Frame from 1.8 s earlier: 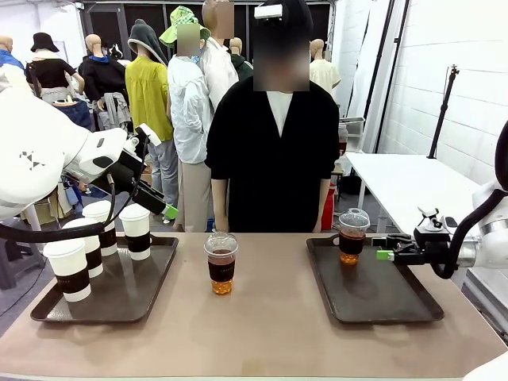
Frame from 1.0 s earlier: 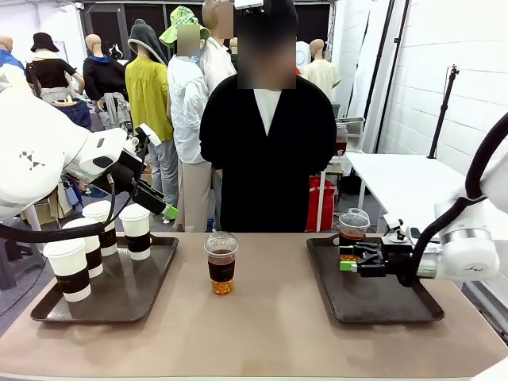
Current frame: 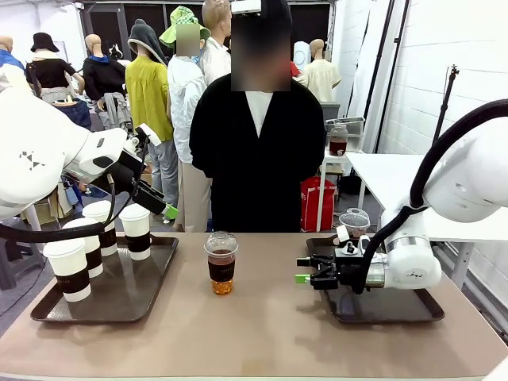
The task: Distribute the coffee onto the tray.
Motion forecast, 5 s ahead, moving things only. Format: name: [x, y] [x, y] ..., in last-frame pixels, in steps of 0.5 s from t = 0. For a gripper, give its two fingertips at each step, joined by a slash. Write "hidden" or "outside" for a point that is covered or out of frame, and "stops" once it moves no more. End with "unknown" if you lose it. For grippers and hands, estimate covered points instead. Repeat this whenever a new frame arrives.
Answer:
robot's right gripper: [297, 264]/[296, 278] [297, 264]/[296, 278] [290, 262]/[288, 277] [270, 261]/[268, 276] [257, 258]/[254, 274] [244, 261]/[242, 276] [236, 257]/[233, 271] [230, 260]/[227, 274] [222, 262]/[219, 276] [216, 263]/[213, 276] [211, 266]/[210, 275]

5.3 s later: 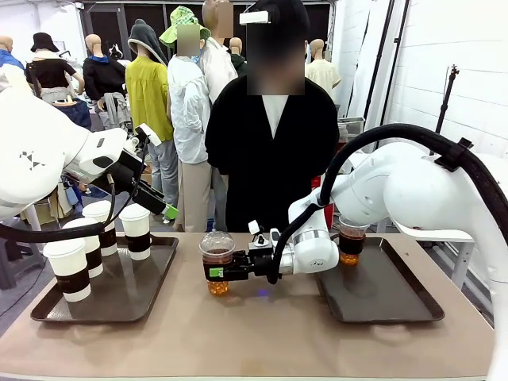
clear lidded cup of iced coffee: [217, 263] [225, 247] [254, 237] [286, 240] [288, 244] [301, 245] [326, 249] [351, 253] [356, 264] [357, 273] [357, 275]
robot's right gripper: [210, 265]/[209, 273] [214, 247]/[213, 255] [244, 241]/[245, 248] [274, 244]/[275, 251] [278, 248]/[279, 254] [292, 249]/[293, 255] [322, 246]/[322, 253] [341, 253]/[340, 262] [348, 265]/[347, 275] [347, 274]/[346, 283] [348, 276]/[346, 285]

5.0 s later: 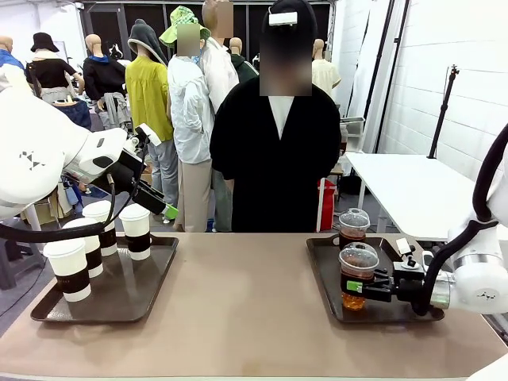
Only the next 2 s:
robot's right gripper: [348, 276]/[346, 285] [352, 275]/[351, 288] [356, 273]/[354, 286] [369, 273]/[366, 285] [388, 274]/[385, 286]

